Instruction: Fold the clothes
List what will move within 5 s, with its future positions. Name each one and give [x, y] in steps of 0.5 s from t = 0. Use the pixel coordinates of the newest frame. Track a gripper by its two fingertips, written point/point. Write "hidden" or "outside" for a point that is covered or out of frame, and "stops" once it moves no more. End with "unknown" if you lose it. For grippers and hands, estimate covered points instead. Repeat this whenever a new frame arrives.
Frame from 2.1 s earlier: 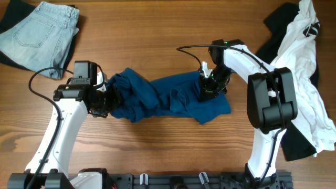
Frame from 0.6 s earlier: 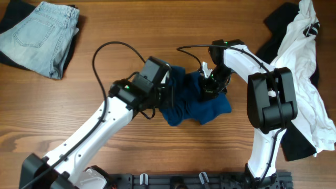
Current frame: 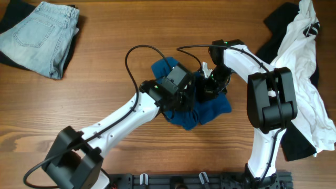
blue polo shirt: [190, 96] [190, 95] [193, 94] [194, 94] [196, 94] [204, 89] stops
robot's left gripper: [190, 103]/[190, 104] [191, 100]/[195, 100] [190, 99]/[194, 100] [192, 101]/[192, 101] [195, 103]/[195, 103] [201, 86]/[224, 92] [200, 85]/[223, 91] [214, 67]/[237, 74] [192, 76]/[217, 81] [176, 94]/[202, 95] [196, 89]/[219, 89]
robot's right gripper: [200, 101]/[200, 101] [194, 100]/[203, 102] [196, 93]/[213, 95] [203, 73]/[223, 75] [205, 66]/[225, 67] [207, 65]/[228, 67] [215, 56]/[240, 59] [232, 46]/[258, 52] [238, 45]/[263, 53] stops

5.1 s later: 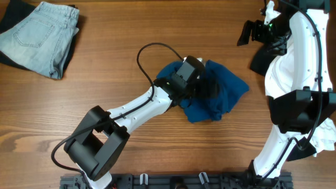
robot's left gripper: [200, 87]/[222, 87] [214, 76]/[235, 79] [220, 79]/[241, 84] [229, 78]/[249, 84] [237, 80]/[253, 88] [228, 76]/[245, 84] [210, 82]/[230, 86] [237, 88]/[255, 98] [221, 80]/[239, 87] [189, 70]/[210, 71] [187, 85]/[209, 84]

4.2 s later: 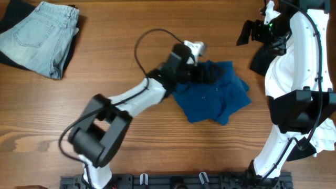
blue polo shirt: [208, 90] [208, 90] [208, 90] [208, 90] [200, 89] [174, 83] [147, 79] [131, 78] [131, 79] [129, 79] [128, 78]
robot's left gripper: [206, 68]/[225, 71] [182, 83]/[204, 82] [204, 84]/[215, 85] [203, 97]/[203, 97] [186, 98]/[186, 98] [156, 85]/[156, 85] [128, 80]/[128, 80] [107, 85]/[115, 78] [117, 89]/[137, 77] [134, 88]/[156, 79] [141, 100]/[166, 101]

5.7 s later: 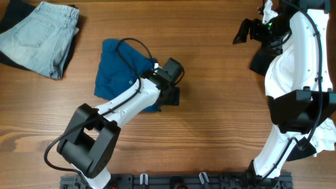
blue polo shirt: [128, 77] [128, 77] [128, 77] [128, 77] [123, 75] [128, 76] [130, 75] [132, 74] [136, 77] stops
robot's left gripper: [150, 96]/[173, 99] [151, 101]/[172, 105] [147, 98]/[170, 103] [143, 95]/[163, 99] [144, 98]/[144, 98] [151, 98]/[151, 98] [152, 94]/[152, 94] [153, 82]/[153, 82] [160, 96]/[160, 97] [158, 93]/[180, 103] [159, 90]/[179, 102]

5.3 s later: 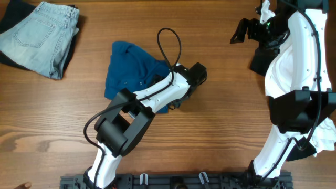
blue polo shirt: [137, 78] [134, 78] [132, 78] [130, 77] [129, 76] [131, 72] [148, 50] [125, 40] [81, 43] [57, 44] [30, 37]
robot's left gripper: [148, 86]/[167, 98] [143, 84]/[161, 97] [140, 86]/[158, 98] [151, 93]/[155, 95] [152, 93]/[153, 93] [154, 82]/[155, 82] [149, 51]/[150, 51] [120, 35]/[121, 34] [69, 38]/[70, 38] [45, 44]/[46, 43] [16, 28]/[16, 27]
robot's right gripper: [231, 42]/[254, 52] [231, 42]/[254, 52] [231, 42]/[254, 52] [231, 43]/[254, 51] [231, 42]/[254, 51] [231, 42]/[255, 51] [231, 42]/[255, 51] [226, 43]/[249, 51] [209, 48]/[233, 52] [203, 50]/[228, 53] [203, 50]/[227, 53]

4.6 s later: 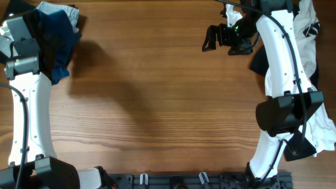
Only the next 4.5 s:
blue polo shirt: [54, 44] [24, 36] [29, 47] [35, 59] [36, 56] [39, 55] [42, 51] [45, 50] [46, 48] [44, 46]
robot's left gripper: [41, 41]/[42, 40] [12, 31]/[12, 30] outside [33, 41]/[33, 40] [39, 28]/[39, 27] [56, 38]/[56, 37] [68, 31]/[68, 31] [62, 32]/[69, 15] [62, 23]/[71, 3] [94, 20]/[94, 20]
robot's right gripper: [203, 50]/[228, 53] [203, 50]/[227, 53] [200, 51]/[224, 54] [192, 55]/[216, 56] stops

